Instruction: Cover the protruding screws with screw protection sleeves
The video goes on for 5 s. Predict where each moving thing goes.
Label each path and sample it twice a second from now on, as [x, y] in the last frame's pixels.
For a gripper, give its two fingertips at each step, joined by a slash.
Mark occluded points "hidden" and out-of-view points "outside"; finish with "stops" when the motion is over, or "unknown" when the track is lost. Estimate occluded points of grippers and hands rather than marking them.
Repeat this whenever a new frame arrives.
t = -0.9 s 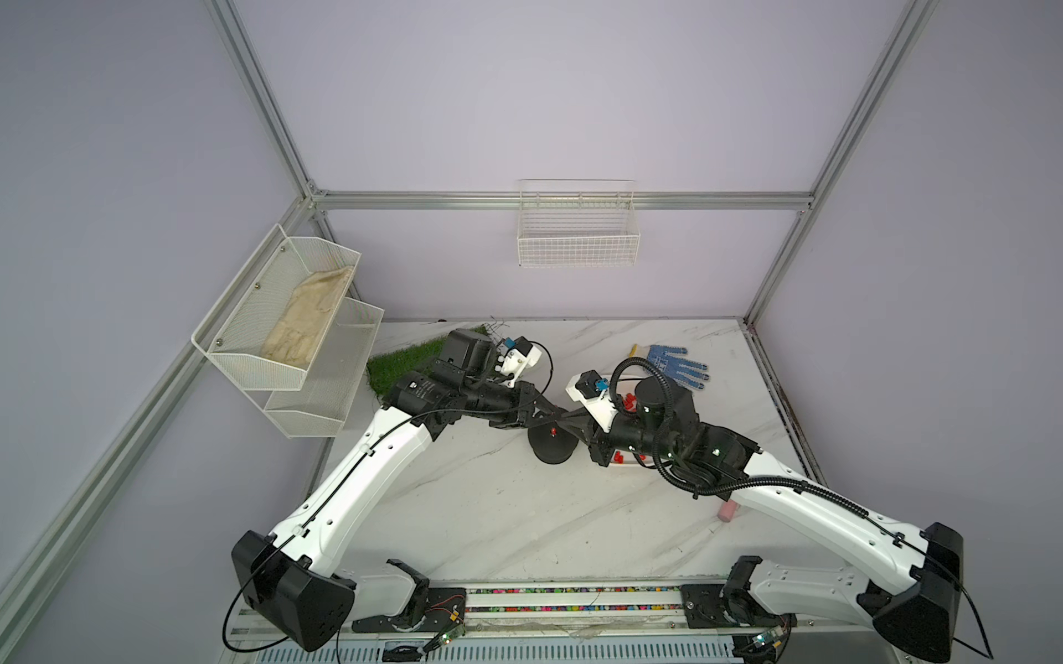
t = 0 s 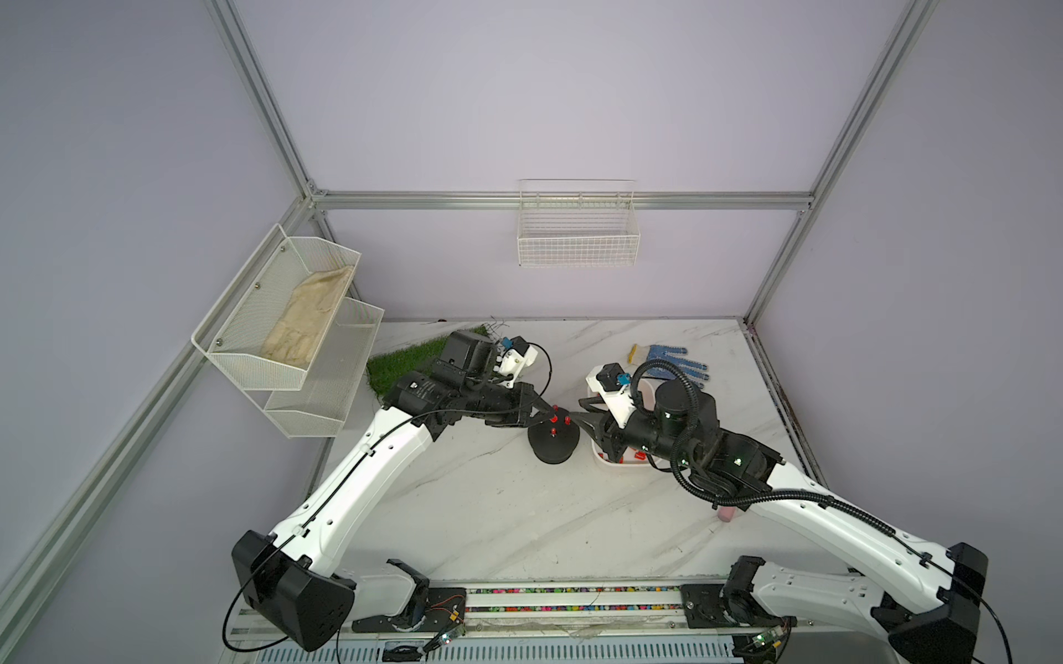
robot's left gripper: [550, 414]/[554, 413] [531, 411]/[535, 411] [528, 414]/[533, 414] [533, 413]/[538, 413] stops
robot's right gripper: [571, 414]/[580, 403] [576, 421]/[585, 412] [580, 428]/[589, 420] stops

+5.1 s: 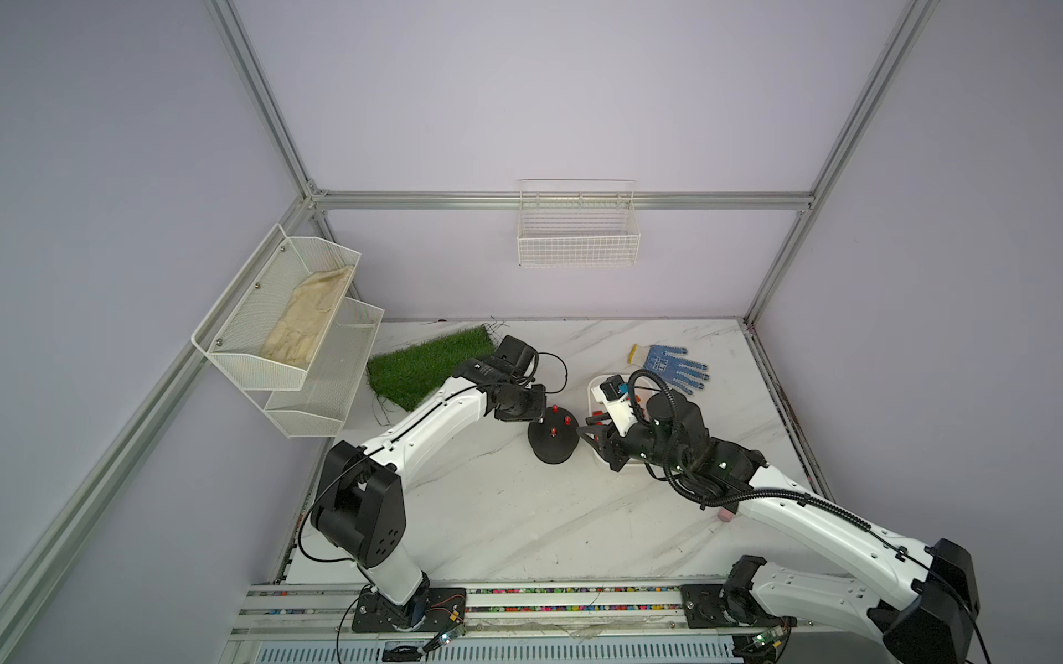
robot's left gripper: [537, 412]/[542, 412] [538, 412]/[543, 412] [540, 414]/[546, 414] [540, 417]/[545, 417] [537, 418]/[547, 418] [537, 417]/[548, 417] [508, 393]/[543, 394] [433, 392]/[478, 381] [378, 414]/[421, 400] [391, 414]/[432, 405] [394, 407]/[436, 400]
robot's right gripper: [578, 430]/[586, 422] [579, 430]/[588, 422] [579, 431]/[588, 423] [579, 431]/[588, 423] [580, 431]/[588, 422] [582, 433]/[590, 424] [586, 425]/[608, 409] [628, 381]/[668, 379] [687, 390]/[727, 401] [679, 395]/[717, 403] [672, 394]/[709, 399]

